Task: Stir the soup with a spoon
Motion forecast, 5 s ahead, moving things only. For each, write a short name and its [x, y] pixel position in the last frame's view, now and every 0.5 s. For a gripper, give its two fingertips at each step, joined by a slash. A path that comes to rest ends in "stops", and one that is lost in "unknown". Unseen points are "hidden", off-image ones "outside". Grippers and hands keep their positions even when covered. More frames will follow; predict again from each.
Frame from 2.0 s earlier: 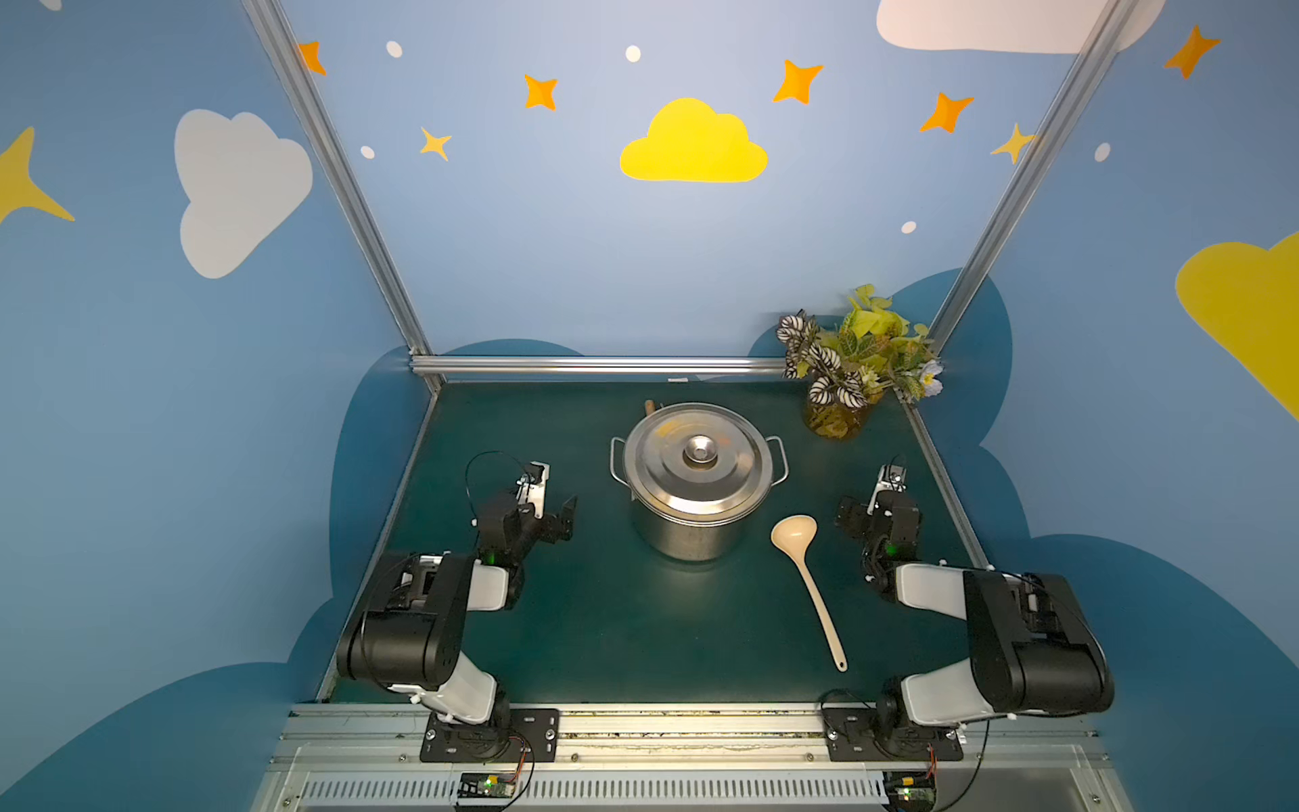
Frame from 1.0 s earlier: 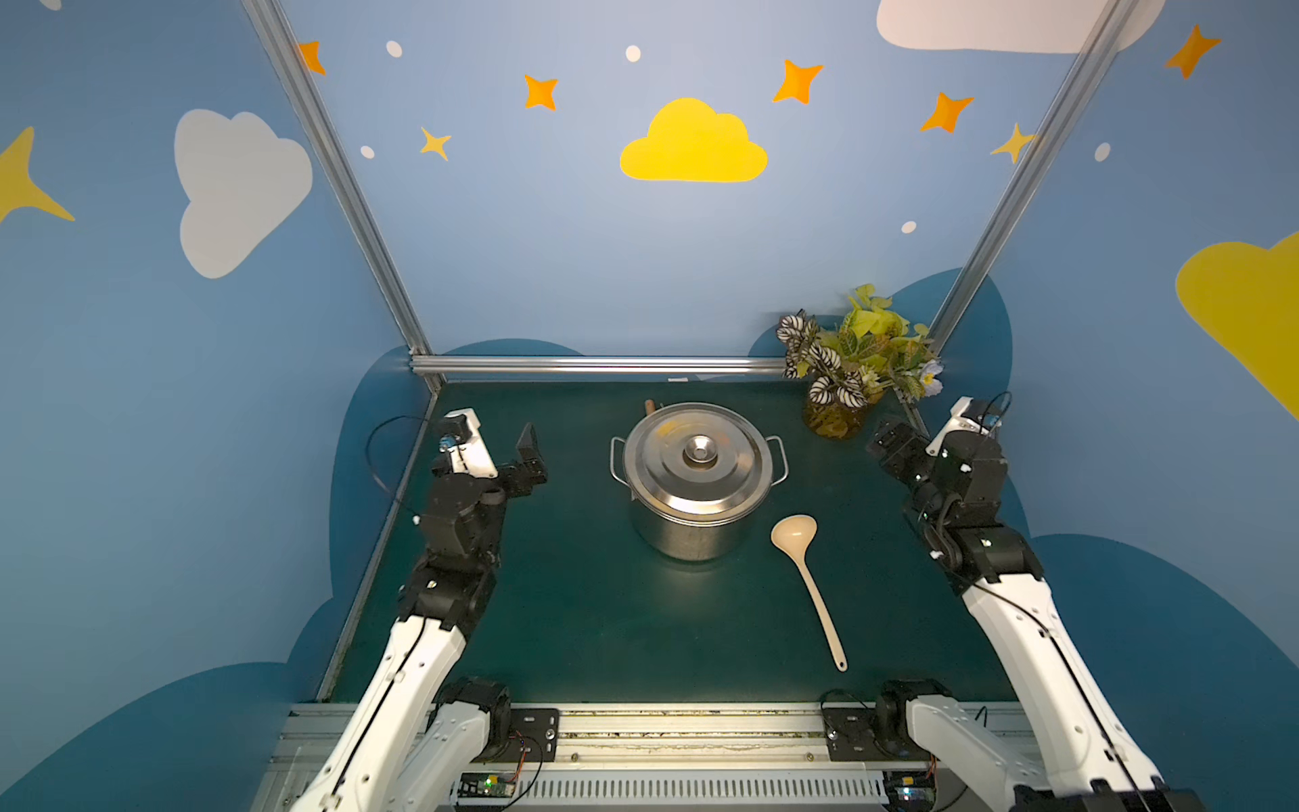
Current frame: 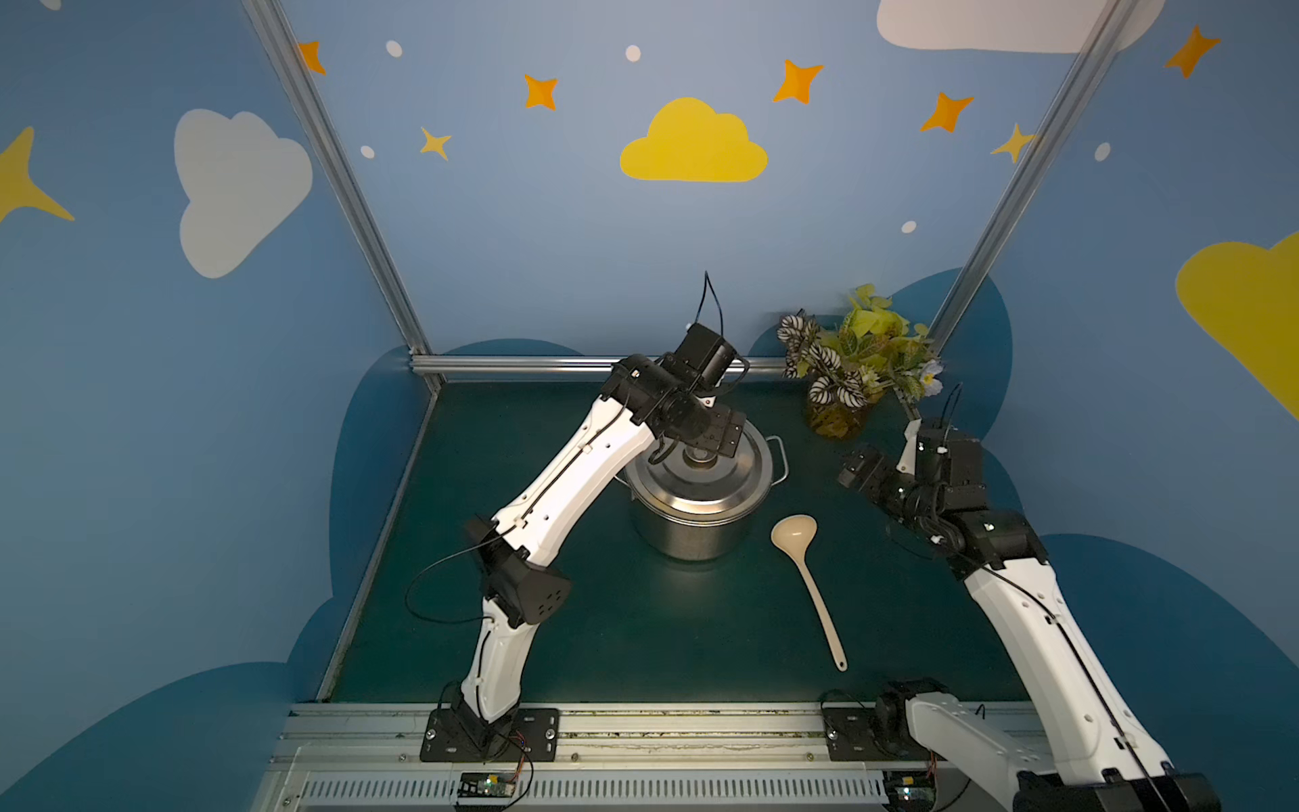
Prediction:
steel pot lid: [698, 461] [698, 461] [698, 461] [698, 461] [698, 461] [701, 456] [694, 481] [591, 554] [560, 597] [581, 598] [588, 600]
left gripper: [739, 432]/[708, 441] [727, 451]/[690, 449] [718, 459]/[683, 453] [711, 457]/[689, 453] [708, 457]/[692, 453] [710, 452]/[693, 448] [702, 475]/[686, 471] [605, 546]/[589, 540] [570, 587]/[554, 583] [591, 590]/[575, 587] [608, 588]/[573, 584]
right gripper: [848, 457]/[838, 483] [848, 457]/[838, 483] [846, 461]/[836, 487] [845, 459]/[835, 486] [844, 459]/[834, 485] [847, 460]/[837, 486] [850, 461]/[840, 489] [857, 467]/[846, 495] [852, 475]/[842, 501] [848, 486]/[838, 511] [843, 507]/[833, 530]

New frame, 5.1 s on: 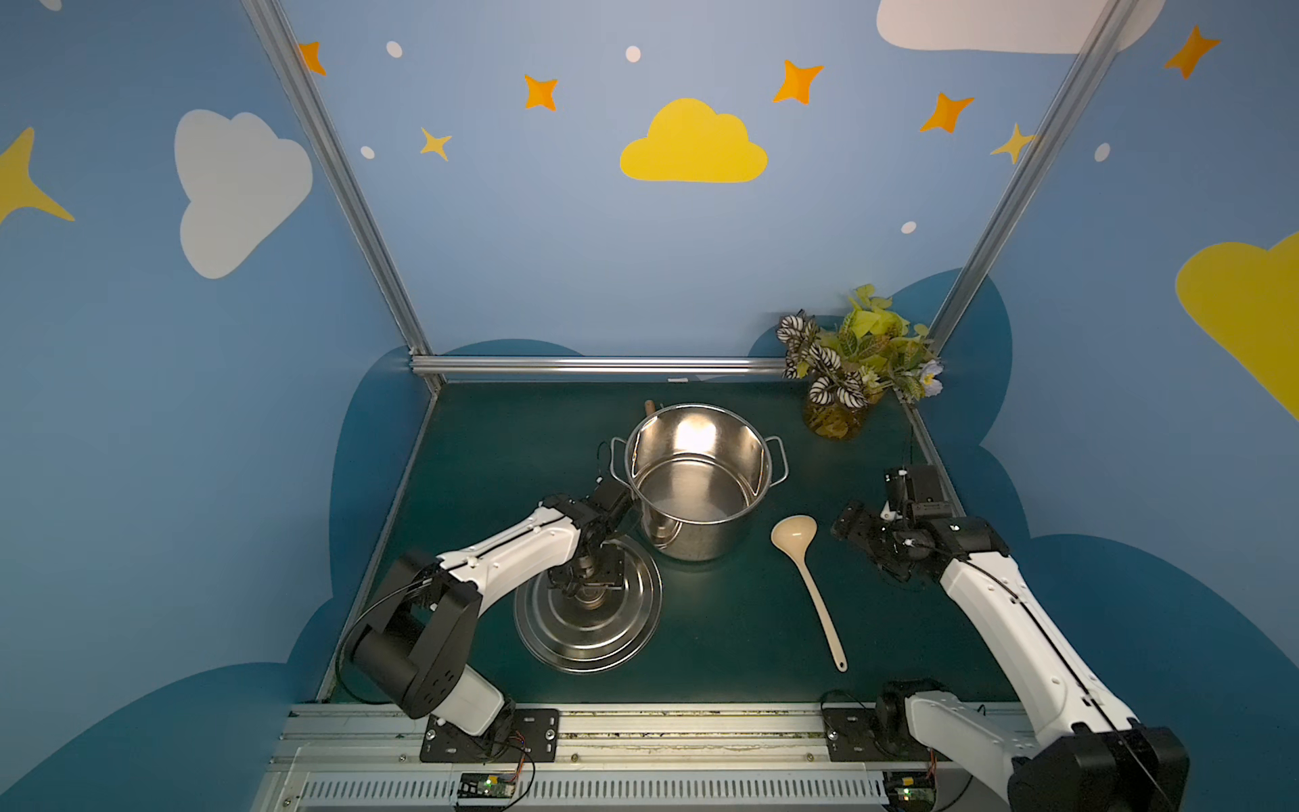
beige ladle: [808, 579] [808, 579] [808, 579] [805, 580] [809, 568] [796, 505] [772, 440] [737, 438] [719, 442] [709, 439] [688, 427]
left gripper: [611, 587]/[570, 583] [626, 560]/[580, 560] [646, 520]/[624, 532] [657, 498]/[644, 516] [668, 490]/[656, 510] [714, 501]/[702, 518] [760, 514]/[750, 526] [738, 499]/[729, 514] [725, 486]/[719, 501] [715, 483]/[713, 496] [708, 472]/[706, 482]
right gripper: [842, 512]/[832, 534] [806, 540]/[802, 566] [798, 561]/[807, 587] [801, 572]/[808, 587] [807, 565]/[813, 577] [790, 514]/[793, 525] [763, 460]/[761, 470] [733, 456]/[731, 466] [715, 460]/[715, 471] [715, 456]/[717, 473] [727, 470]/[730, 491]

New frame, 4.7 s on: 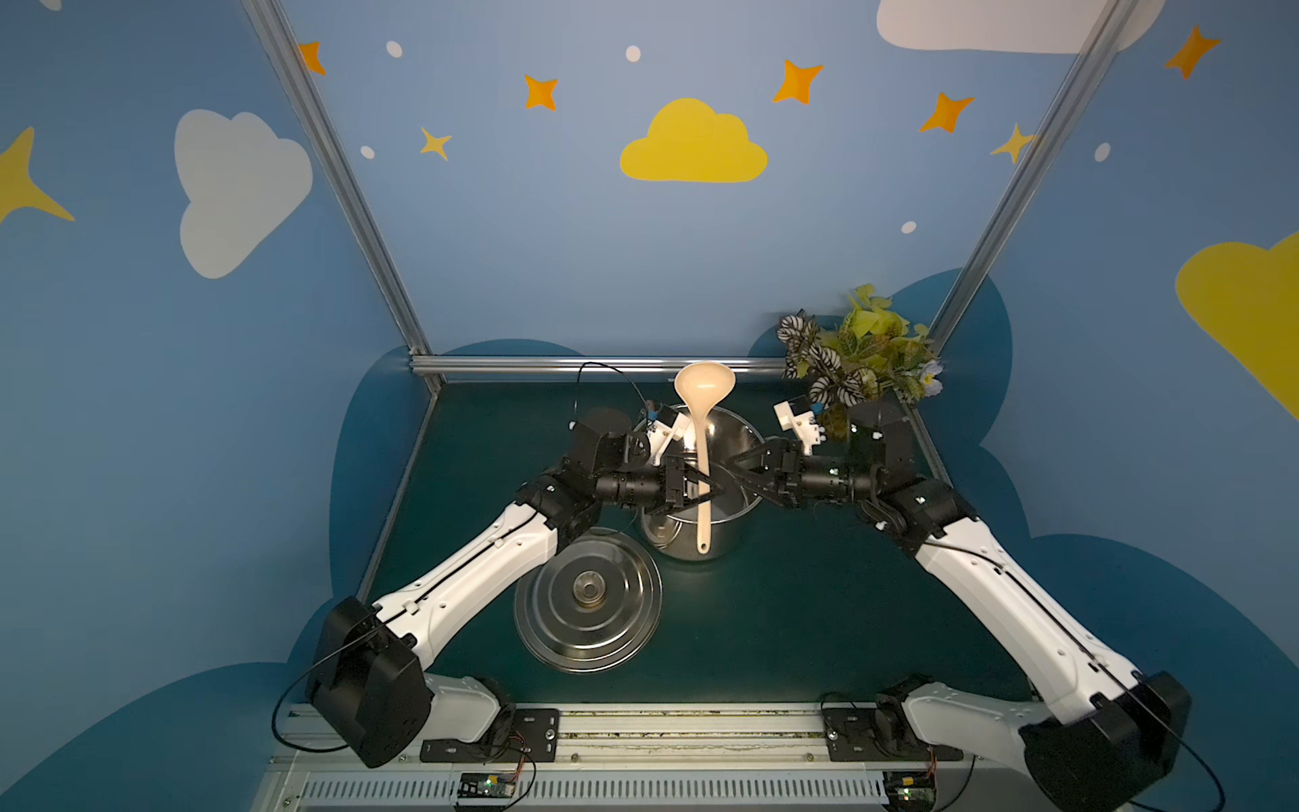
beige ladle: [702, 436] [676, 418] [680, 421] [682, 422] [686, 428] [734, 425] [750, 441] [744, 459] [750, 460] [742, 453] [710, 454]
left gripper: [712, 483]/[710, 493] [704, 463]/[702, 473] [710, 464]/[708, 475] [712, 465]/[710, 475] [715, 459]/[715, 475] [673, 453]/[670, 469] [626, 457]/[623, 469] [610, 462]/[610, 472] stops
right gripper: [727, 459]/[731, 479] [727, 479]/[729, 501] [719, 484]/[720, 504] [718, 485]/[719, 501] [721, 487]/[723, 501] [763, 475]/[767, 487] [786, 469]/[791, 480] [788, 469]/[792, 479] [791, 463]/[795, 473] [780, 449]/[784, 460] [743, 444]/[748, 453]

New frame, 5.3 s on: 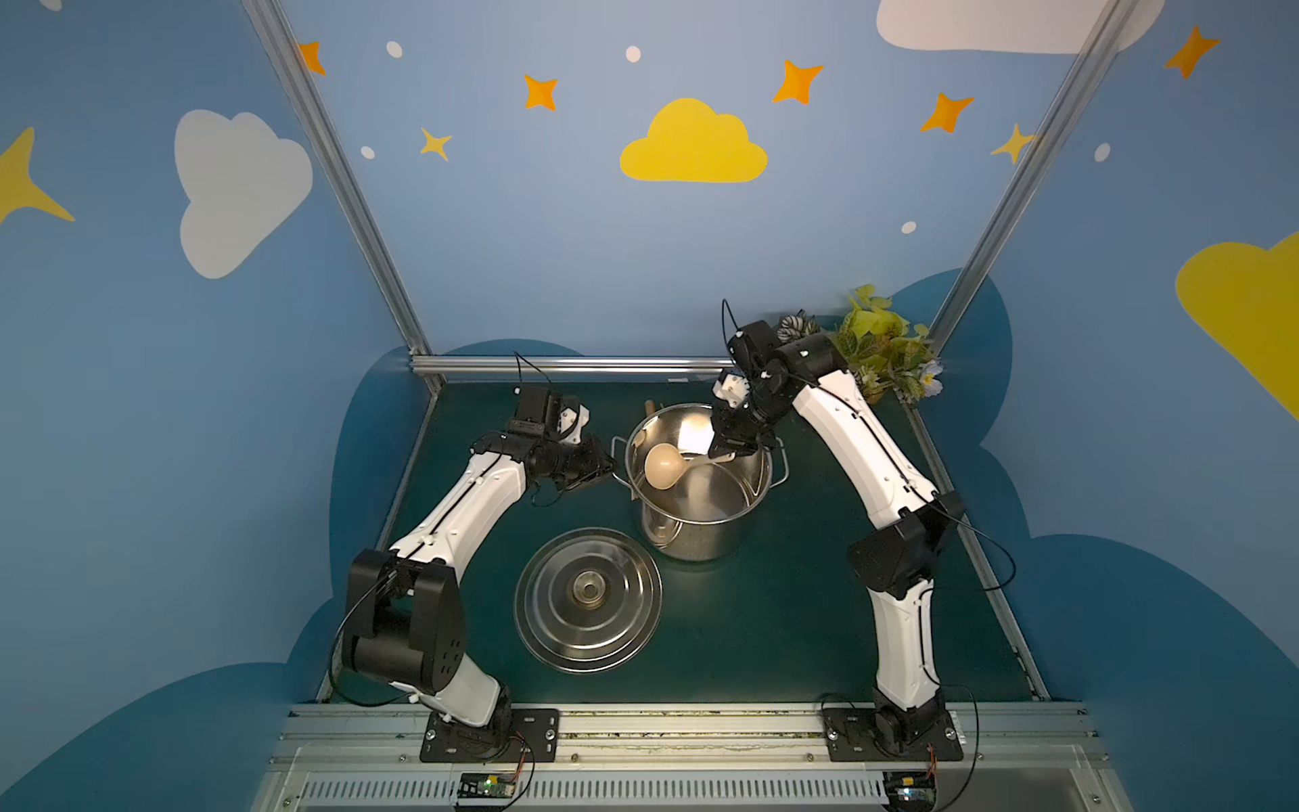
beige ladle: [686, 465] [708, 495] [743, 457] [704, 467] [698, 489] [734, 482] [721, 455] [684, 484] [741, 493] [742, 471] [701, 478]
right gripper: [714, 451]/[721, 459] [737, 479]/[743, 487] [767, 447]/[773, 455] [728, 451]/[734, 459] [722, 470]/[728, 478] [756, 465]/[762, 473] [741, 441]/[747, 449] [708, 466]/[714, 475] [764, 478]/[770, 486] [764, 456]/[770, 464] [725, 462]/[731, 470]

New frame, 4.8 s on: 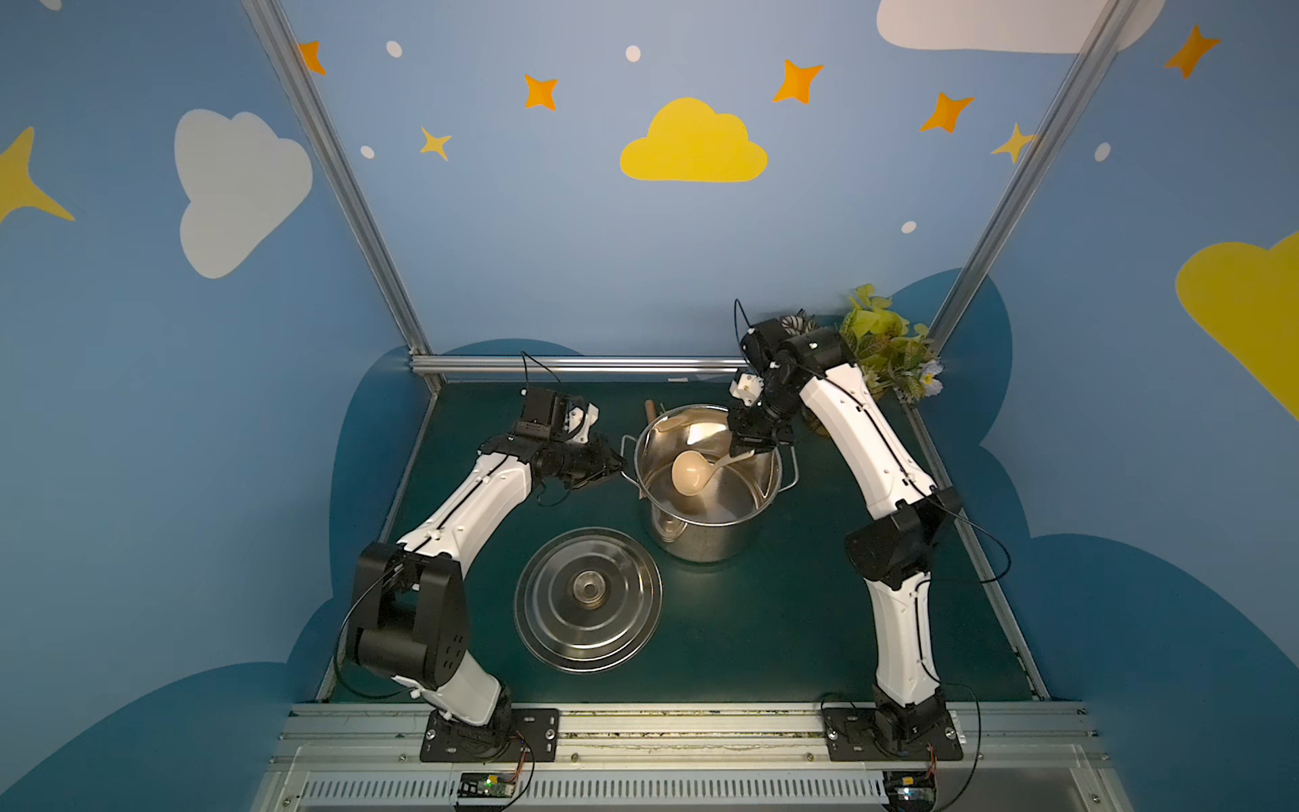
beige ladle: [708, 467] [686, 499] [747, 488] [732, 464] [694, 471] [733, 491] [746, 475] [698, 467] [699, 491] [754, 487] [724, 462]
right gripper: [733, 451]/[739, 459] [710, 483]/[717, 491] [770, 473]/[776, 481] [755, 449]/[761, 457] [720, 455]/[726, 463] [757, 477]/[763, 485] [768, 461]/[774, 469] [723, 449]/[729, 458] [727, 476]/[733, 484] [779, 471]/[785, 479] [746, 444]/[752, 452]

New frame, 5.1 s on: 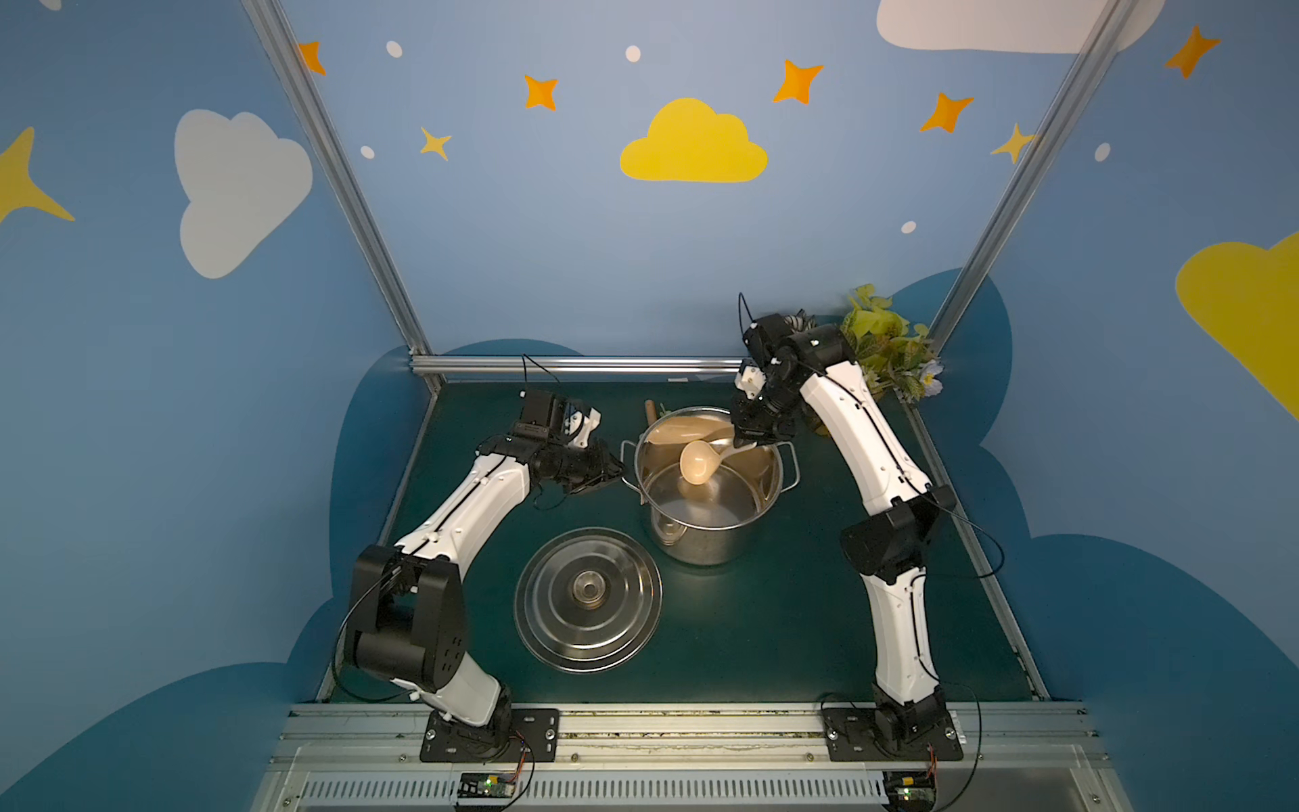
beige ladle: [714, 457] [684, 487] [745, 493] [727, 469] [700, 490] [729, 501] [738, 488] [694, 469] [694, 501] [754, 501] [743, 469]
right gripper: [737, 438]/[743, 447] [706, 471]/[712, 479] [765, 476]/[772, 484] [747, 452]/[753, 461] [722, 474]/[728, 482] [749, 486]/[755, 495] [758, 471]/[764, 480] [717, 451]/[723, 459] [714, 487]/[721, 495] [772, 487]/[778, 495] [757, 453]/[763, 461]

